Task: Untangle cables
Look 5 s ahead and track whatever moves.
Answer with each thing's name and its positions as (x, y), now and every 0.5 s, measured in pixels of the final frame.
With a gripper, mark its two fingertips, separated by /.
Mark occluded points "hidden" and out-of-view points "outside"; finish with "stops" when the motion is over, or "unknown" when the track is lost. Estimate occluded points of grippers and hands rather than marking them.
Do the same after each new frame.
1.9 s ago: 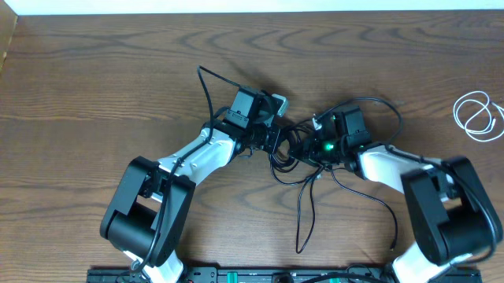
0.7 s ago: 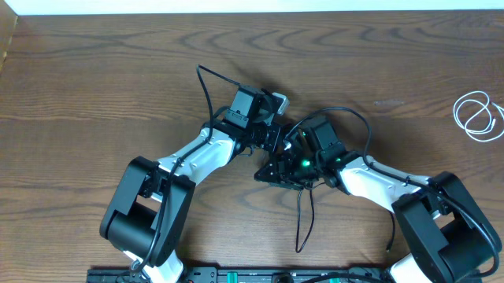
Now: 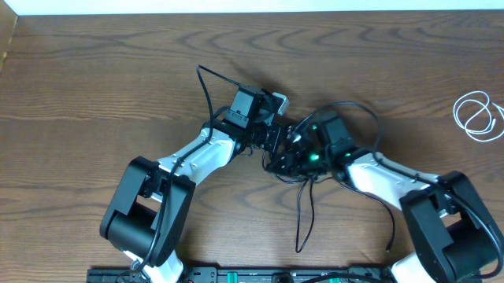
right gripper: (267, 164)/(269, 171) (282, 152)/(284, 159) (284, 146)/(287, 155) (283, 146)/(286, 155) (282, 146)/(285, 156) (282, 146)/(285, 157) (282, 146)/(285, 157) (282, 148)/(284, 159) stops

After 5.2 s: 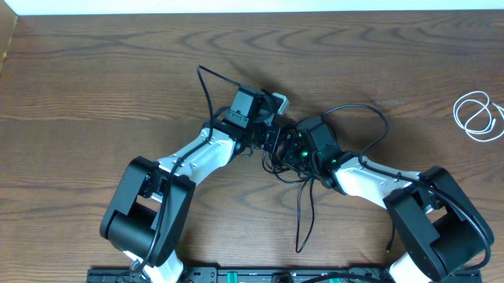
tangled black cables: (304, 167) (304, 167) (304, 167) (304, 167) (305, 171) (305, 175) (301, 178) (296, 181) (292, 185) (281, 186) (284, 184)
left gripper: (283, 137)/(280, 144) (283, 137)/(280, 144) (282, 135)/(279, 142) (282, 135)/(279, 142) (291, 139)/(287, 145) (294, 140)/(291, 146) (287, 141)/(284, 147) (281, 141)/(277, 148) (274, 142)/(271, 149) (277, 136)/(274, 145) (269, 145)/(265, 160)
right gripper: (283, 151)/(285, 161) (286, 153)/(287, 162) (280, 171)/(280, 178) (276, 176)/(276, 184) (302, 152)/(302, 160) (297, 156)/(298, 164) (286, 165)/(287, 172) (276, 173)/(277, 181) (265, 182)/(266, 190) (267, 183)/(268, 191) (290, 161)/(292, 168)

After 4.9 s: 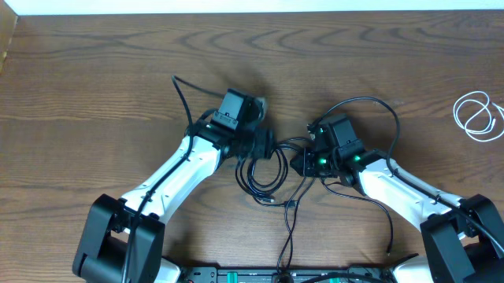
left gripper: (273, 141)/(269, 155) (253, 161)/(250, 178) (244, 166)/(241, 182) (233, 161)/(230, 172) (227, 153)/(225, 166) (239, 152)/(238, 165) (242, 155)/(240, 170) (239, 157)/(237, 173) (238, 158)/(236, 173) (238, 161)/(235, 176) (242, 167)/(238, 182)
right gripper: (291, 160)/(292, 167) (289, 164)/(291, 172) (284, 165)/(286, 173) (273, 167)/(276, 175) (275, 159)/(276, 167) (275, 159)/(276, 167) (275, 159)/(276, 167) (272, 156)/(274, 167) (269, 155)/(273, 167) (269, 160)/(273, 170) (269, 160)/(273, 170)

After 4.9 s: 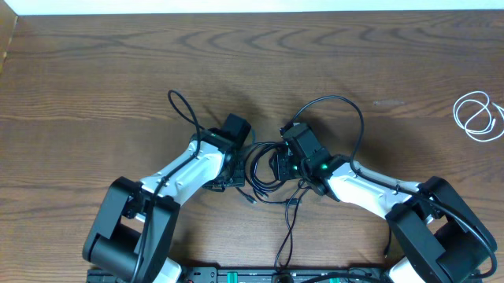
tangled black cables: (278, 184) (278, 184) (278, 184) (279, 184) (281, 183) (287, 184) (298, 185) (305, 185) (306, 183) stops
left gripper: (242, 167)/(238, 182) (243, 166)/(239, 181) (246, 164)/(242, 178) (251, 163)/(245, 172) (246, 154)/(241, 159) (244, 146)/(239, 151) (244, 140)/(240, 150) (249, 139)/(246, 151) (261, 144)/(256, 155) (272, 150)/(267, 159) (278, 152)/(272, 161)
right gripper: (269, 160)/(273, 170) (269, 160)/(273, 170) (269, 160)/(273, 170) (269, 160)/(273, 170) (268, 161)/(272, 170) (277, 160)/(281, 169) (297, 157)/(300, 166) (310, 155)/(312, 163) (314, 153)/(316, 161) (318, 150)/(321, 158) (319, 147)/(321, 155)

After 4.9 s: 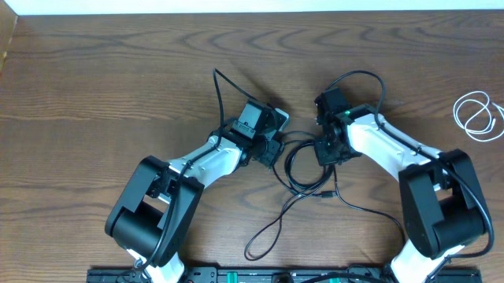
tangled black cables: (306, 182) (306, 177) (302, 176) (308, 153) (317, 145) (323, 157) (322, 158) stops
left gripper: (278, 153)/(272, 161) (276, 152)/(271, 160) (269, 148)/(265, 155) (239, 133)/(237, 141) (205, 125)/(206, 132) (194, 128)/(194, 134) (198, 127)/(197, 134) (206, 119)/(206, 126) (210, 114)/(213, 123) (227, 122)/(226, 138) (257, 150)/(252, 167)
right gripper: (319, 149)/(321, 157) (319, 141)/(321, 149) (320, 147)/(324, 155) (343, 137)/(344, 145) (378, 140)/(379, 147) (380, 139)/(380, 146) (376, 138)/(376, 146) (368, 140)/(369, 149) (355, 138)/(356, 151) (342, 128)/(343, 143) (334, 122)/(335, 137)

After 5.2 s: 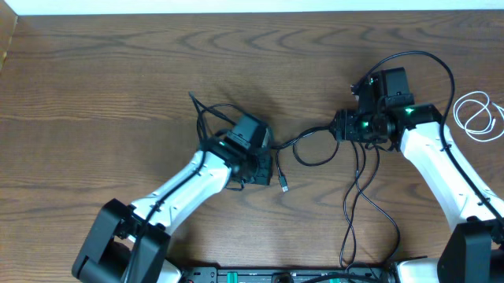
left gripper: (270, 164)/(265, 181) (284, 168)/(274, 181) (290, 171)/(281, 180) (291, 171)/(284, 178) (295, 164)/(289, 169) (298, 156)/(292, 161) (299, 153)/(294, 159) (299, 147)/(294, 153) (293, 139)/(289, 145) (289, 133)/(286, 140) (297, 135)/(296, 142)
right gripper: (331, 121)/(332, 136) (329, 122)/(330, 136) (326, 124)/(327, 134) (324, 125)/(325, 133) (320, 124)/(321, 131) (317, 123)/(318, 129) (321, 130)/(323, 135) (322, 137)/(324, 142) (314, 137)/(316, 142) (307, 136)/(309, 142) (304, 133)/(305, 139)

